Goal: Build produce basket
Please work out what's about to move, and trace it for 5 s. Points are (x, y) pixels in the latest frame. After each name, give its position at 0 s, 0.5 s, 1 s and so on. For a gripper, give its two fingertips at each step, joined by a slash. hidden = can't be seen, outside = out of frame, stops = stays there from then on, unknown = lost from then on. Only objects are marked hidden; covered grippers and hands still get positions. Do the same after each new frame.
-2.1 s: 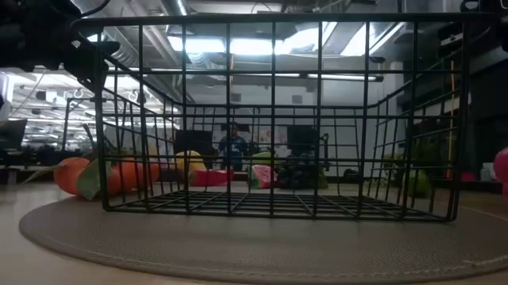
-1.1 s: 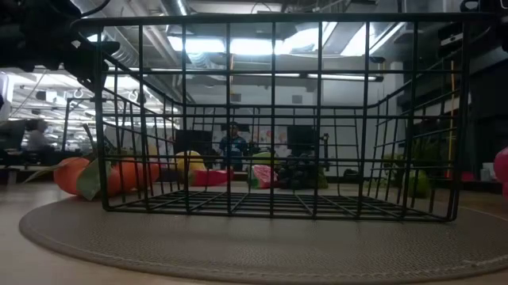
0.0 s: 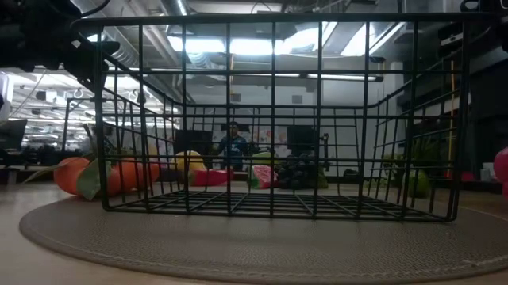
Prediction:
robot's left gripper: (118, 47)/(103, 31) (118, 47)/(103, 31) (118, 47)/(103, 31) (118, 47)/(103, 32) (118, 47)/(103, 31) (118, 47)/(103, 32) (118, 47)/(103, 31) (134, 62)/(129, 50) (136, 65)/(132, 54) stops
robot's right gripper: outside outside outside outside outside outside outside/(417, 5) (381, 14)/(382, 29) (396, 91)/(404, 94) (420, 135)/(427, 137) (402, 143)/(410, 145)

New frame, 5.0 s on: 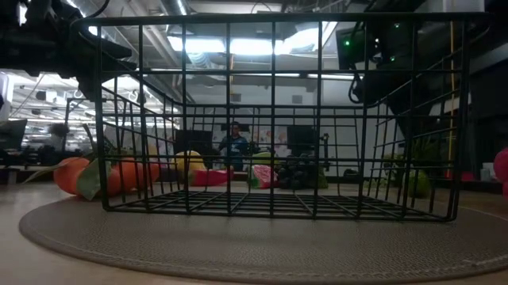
robot's left gripper: (136, 65)/(132, 54) (136, 64)/(132, 51) (137, 27)/(135, 13) (152, 72)/(158, 69) (137, 128)/(148, 125) (162, 122)/(173, 115) (162, 123)/(170, 120) (155, 154)/(158, 157) (148, 175)/(151, 182) (148, 180)/(151, 182) (160, 129)/(163, 129)
robot's right gripper: (402, 143)/(410, 145) (423, 140)/(431, 142) (413, 141)/(421, 143) (411, 140)/(420, 143) (395, 140)/(404, 144) (390, 140)/(399, 144) (373, 139)/(382, 144) (366, 137)/(375, 143) (359, 136)/(368, 142) (346, 133)/(355, 140) (346, 133)/(355, 140)

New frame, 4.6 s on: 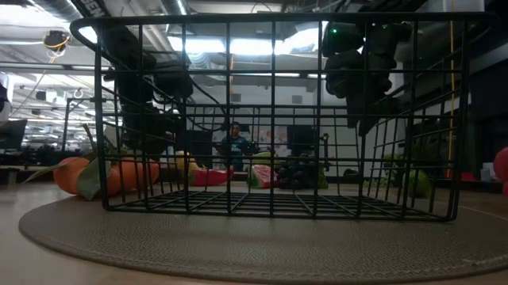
purple eggplant: (165, 174) hidden hidden hidden (238, 23) (255, 25) (266, 14) (268, 14) (258, 22) (268, 79) (278, 136)
yellow bell pepper: (183, 166) (182, 166) (180, 166) (179, 166) (168, 166) (178, 166) (173, 166) (172, 166) (175, 166) stops
robot's left gripper: (148, 177)/(151, 179) (170, 113)/(173, 112) (227, 8)/outside outside (237, 42)/(239, 27) (252, 45)/(256, 26) (280, 21)/(280, 5) (278, 25)/(279, 14) (267, 37)/(271, 22) stops

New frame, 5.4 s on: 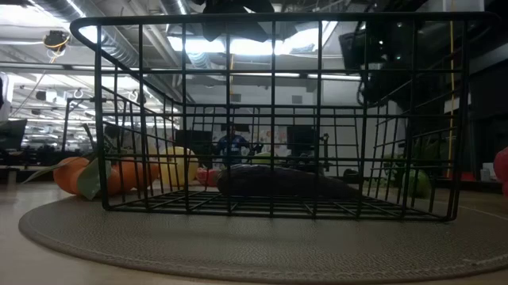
green cucumber: (416, 183) (416, 183) (416, 183) (416, 183) (416, 183) (416, 183) (416, 183) (410, 182) (406, 182) (387, 180) (379, 174)
robot's left gripper: (266, 41)/(272, 20) (265, 42)/(270, 21) (266, 45)/(272, 26) (266, 45)/(272, 26) (266, 45)/(272, 26) (266, 45)/(272, 26) (266, 45)/(272, 26) (266, 47)/(273, 29) (267, 53)/(274, 37) (267, 54)/(274, 38) (267, 50)/(273, 32)
robot's right gripper: (417, 140)/(426, 142) (434, 127)/(433, 131) (402, 129)/(395, 131) (379, 129)/(376, 129) (372, 129)/(371, 127) (370, 129)/(368, 120) (401, 140)/(376, 139) (417, 189)/(385, 177) (425, 197)/(397, 187) (400, 191)/(387, 182) (394, 188)/(390, 184)

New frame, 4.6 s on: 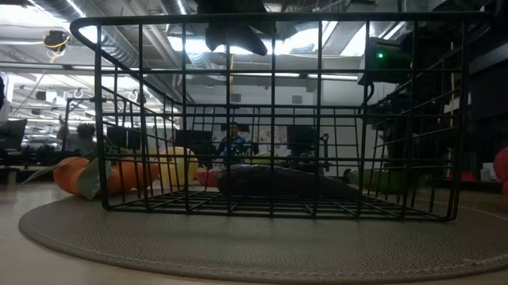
green cucumber: (383, 180) (379, 173) (335, 101) (311, 52) (319, 43) (326, 40) (323, 36) (313, 32) (304, 30) (297, 28) (286, 32)
robot's left gripper: (267, 54)/(274, 37) (266, 49)/(273, 32) (266, 49)/(273, 31) (266, 46)/(272, 27) (268, 44)/(274, 25) (288, 19)/outside outside outside (265, 5)/outside (267, 6)/outside (269, 0)/outside
robot's right gripper: (397, 190)/(387, 183) (393, 187)/(390, 183) (343, 115)/(345, 112) (307, 44)/(310, 51) (327, 64)/(331, 76) (332, 53)/(335, 70) (315, 34)/(317, 52) (319, 32)/(320, 50) (300, 26)/(301, 43) (292, 16)/(292, 33) (292, 13)/(292, 36)

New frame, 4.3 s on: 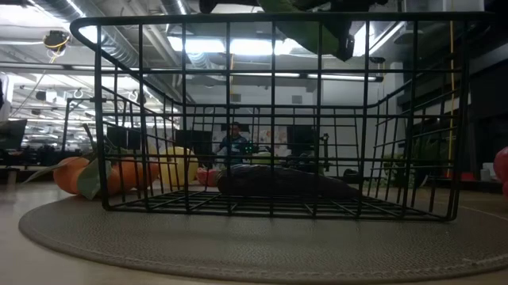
green cucumber: (302, 26) (291, 31) (279, 35) (268, 40) (265, 88) (261, 136) (259, 175) stops
robot's left gripper: (266, 3)/outside (269, 1)/outside (258, 13)/(261, 5) (252, 16)/(255, 6) (252, 16)/outside (249, 11)/outside (140, 50)/(145, 37) (94, 86)/(107, 79) (110, 135)/(126, 128) (114, 150)/(131, 142) (113, 156)/(127, 151)
robot's right gripper: (294, 19)/(294, 37) (292, 15)/(292, 34) (292, 13)/(292, 37) (293, 16)/(293, 39) (289, 19)/(290, 41) (283, 29)/(286, 48) (284, 31)/(288, 50) stops

